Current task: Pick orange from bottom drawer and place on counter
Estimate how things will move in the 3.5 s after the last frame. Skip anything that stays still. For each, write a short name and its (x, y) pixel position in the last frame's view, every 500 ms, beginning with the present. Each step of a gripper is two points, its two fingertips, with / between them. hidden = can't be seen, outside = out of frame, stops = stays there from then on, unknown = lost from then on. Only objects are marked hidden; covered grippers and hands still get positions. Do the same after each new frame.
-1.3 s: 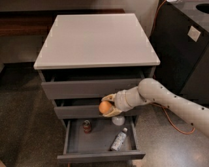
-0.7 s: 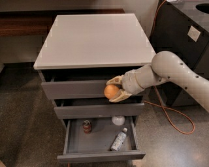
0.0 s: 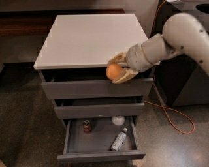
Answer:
orange: (114, 72) (115, 63) (114, 57) (111, 51) (108, 46) (106, 46) (104, 46) (102, 45)
robot gripper: (108, 63)/(113, 82) (109, 54)/(114, 73) (108, 48)/(113, 67) (105, 44)/(110, 61) (103, 39)/(108, 54) (101, 39)/(106, 54) (99, 39)/(103, 54) (98, 39)/(101, 53)

